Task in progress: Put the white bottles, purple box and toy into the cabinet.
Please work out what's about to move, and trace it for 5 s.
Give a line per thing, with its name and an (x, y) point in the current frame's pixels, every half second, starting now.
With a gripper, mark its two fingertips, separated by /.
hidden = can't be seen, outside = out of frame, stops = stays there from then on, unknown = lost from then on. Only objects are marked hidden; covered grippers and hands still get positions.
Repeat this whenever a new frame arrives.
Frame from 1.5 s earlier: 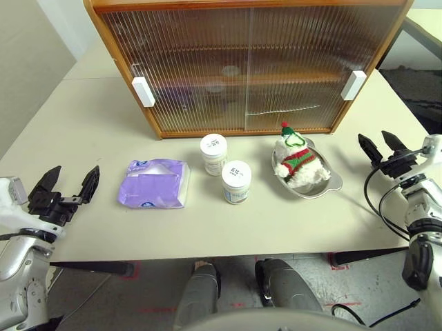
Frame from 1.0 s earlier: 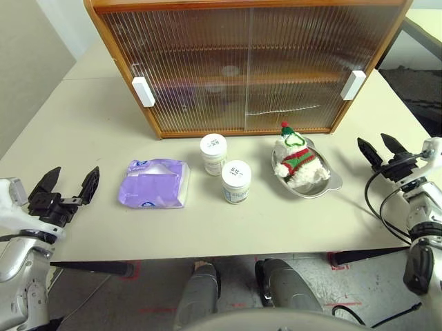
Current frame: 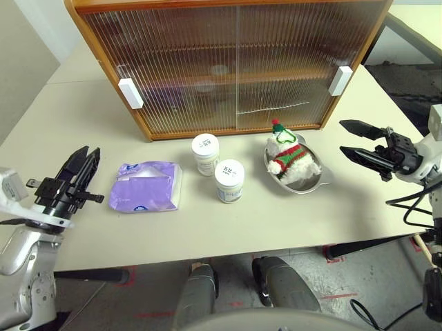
purple tissue pack: (146, 187) (148, 186) (149, 185) (152, 184) (153, 184) (154, 183) (154, 183) (153, 184) (149, 186) (156, 184) (154, 184)
ribbed glass sliding door: (175, 70) (178, 69) (180, 68) (187, 69) (197, 69) (207, 70) (242, 69) (278, 68) (282, 69) (293, 68) (292, 68)
ribbed glass sliding door with crack: (297, 63) (298, 63) (299, 64) (300, 67) (301, 67) (302, 68) (301, 68) (298, 68) (295, 68) (306, 68) (306, 68)
left gripper: (88, 146)/(99, 148) (91, 127)/(99, 128) (95, 108)/(100, 109) (107, 98)/(110, 99) (128, 96)/(131, 98) (149, 94)/(153, 96) (182, 91)/(186, 93) (215, 89)/(219, 91) (182, 101)/(191, 106) (94, 160)/(124, 166) (124, 187)/(143, 188)
right gripper: (340, 148)/(339, 122) (319, 150)/(319, 123) (298, 153)/(299, 124) (288, 153)/(291, 125) (286, 152)/(290, 124) (284, 151)/(288, 124) (284, 150)/(290, 123) (282, 149)/(289, 124) (279, 149)/(285, 123) (277, 144)/(280, 118) (275, 143)/(279, 116)

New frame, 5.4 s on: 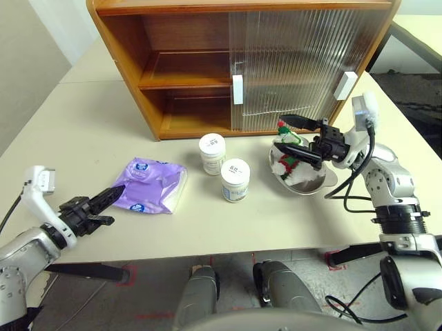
purple tissue pack: (151, 185) (147, 129) (144, 73) (162, 62) (173, 55) (186, 54) (192, 53) stops
left gripper: (122, 185)/(125, 186) (117, 137)/(120, 136) (112, 88)/(115, 85) (132, 70)/(134, 68) (145, 63)/(148, 61) (163, 50)/(166, 47) (175, 58)/(178, 55) (182, 79)/(185, 79) (189, 84)/(193, 85) (196, 80)/(199, 82) (190, 70)/(194, 72)
right gripper: (274, 143)/(280, 117) (272, 143)/(280, 117) (271, 143)/(281, 118) (266, 147)/(277, 121) (261, 146)/(273, 120) (258, 148)/(270, 121) (255, 151)/(267, 124) (253, 153)/(264, 125) (251, 154)/(262, 126) (251, 156)/(262, 128) (250, 158)/(261, 129)

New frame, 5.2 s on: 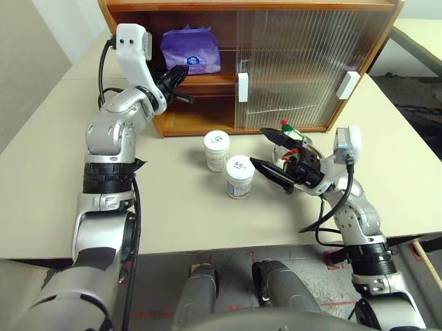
purple tissue pack: (191, 51) (188, 48) (181, 50) (177, 51) stops
white bottle: (217, 151) (215, 151) (210, 153) (208, 154) (206, 154) (205, 152) (205, 150) (182, 115) (192, 108) stops
white bottle: (240, 177) (239, 177) (234, 178) (231, 178) (229, 179) (230, 179) (230, 179) stops
ribbed glass sliding door: (296, 68) (295, 67) (286, 67) (282, 67) (279, 67) (279, 68) (279, 69) (285, 69) (285, 68) (283, 68) (281, 68)
ribbed glass sliding door with crack: (307, 68) (306, 67) (299, 67) (296, 67) (293, 66) (293, 67) (292, 68) (298, 68) (299, 67) (296, 67) (294, 66)
left gripper: (185, 66)/(189, 67) (186, 53)/(189, 55) (175, 106)/(189, 115) (160, 156)/(182, 172) (176, 156)/(198, 170) (187, 154)/(209, 166) (199, 152)/(219, 163) (177, 118)/(199, 126) (185, 110)/(205, 118) (187, 110)/(208, 118) (180, 111)/(208, 119)
right gripper: (249, 158)/(260, 129) (249, 158)/(260, 129) (252, 155)/(264, 126) (253, 152)/(268, 122) (258, 154)/(273, 124) (278, 156)/(290, 127) (297, 158)/(306, 129) (297, 158)/(306, 128) (296, 159)/(305, 129) stops

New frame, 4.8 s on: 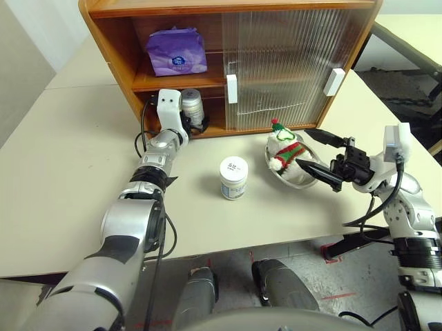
white bottle: (193, 108) (191, 108) (193, 108) (194, 108) (196, 107) (206, 105) (215, 103) (211, 104) stops
left gripper: (181, 110)/(209, 119) (179, 112)/(207, 121) (184, 117)/(188, 119) (173, 114)/(177, 116) (174, 110)/(177, 111) (187, 108)/(191, 110) (201, 106)/(204, 108) (189, 133)/(202, 140) (194, 166)/(207, 188) (212, 177)/(223, 202) (227, 175)/(237, 199)
right gripper: (296, 159)/(304, 130) (296, 162)/(304, 132) (294, 159)/(301, 130) (293, 159)/(301, 128) (292, 159)/(300, 129) (293, 160)/(301, 130) (293, 161)/(301, 130) (290, 163)/(297, 133) stops

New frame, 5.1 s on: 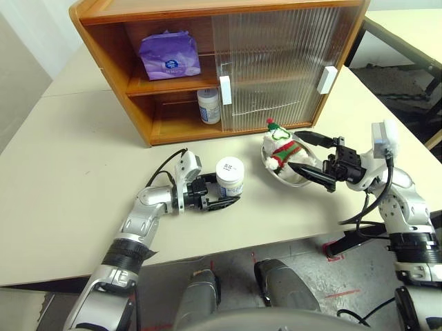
white bottle: (230, 179) (193, 149) (178, 127) (179, 118) (181, 112) (181, 111) (181, 112) (186, 112) (184, 112) (179, 114) (178, 114)
ribbed glass sliding door: (274, 68) (274, 67) (276, 67) (276, 68) (277, 68) (276, 68) (275, 68) (279, 68) (276, 68) (269, 68) (256, 70)
left gripper: (230, 175)/(240, 198) (189, 149)/(208, 161) (172, 129)/(193, 137) (172, 121)/(192, 127) (175, 115)/(194, 122) (171, 115)/(198, 121) (175, 119)/(200, 124) (208, 121)/(219, 126) (262, 98)/(266, 100) (245, 83)/(248, 85) (221, 84)/(224, 86)

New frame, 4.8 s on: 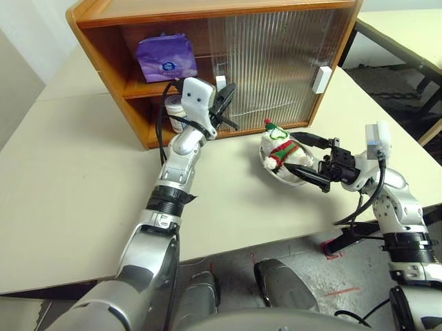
purple tissue pack: (167, 58) (166, 59) (170, 58) (175, 56) (176, 55) stops
white bottle: (178, 114) hidden hidden hidden (187, 112) stops
ribbed glass sliding door: (269, 68) (237, 72) (217, 73) (197, 74) (179, 75) stops
ribbed glass sliding door with crack: (282, 67) (280, 68) (285, 68) (291, 68) (294, 68) (295, 67) (296, 67) (287, 68) (275, 69) stops
left gripper: (232, 83)/(235, 85) (204, 84)/(208, 86) (187, 93)/(194, 96) (170, 101)/(181, 106) (165, 117)/(183, 128) (155, 148)/(175, 165) (148, 172)/(169, 195) (150, 172)/(170, 196) (150, 175)/(169, 199) (146, 177)/(166, 201) (145, 176)/(164, 201)
right gripper: (283, 163)/(289, 133) (282, 163)/(289, 132) (282, 161)/(288, 131) (282, 160)/(288, 130) (287, 154)/(293, 123) (317, 114)/(320, 99) (343, 83)/(345, 80) (337, 84)/(339, 81) (310, 83)/(311, 80) (306, 96)/(307, 93) (317, 98)/(319, 95)

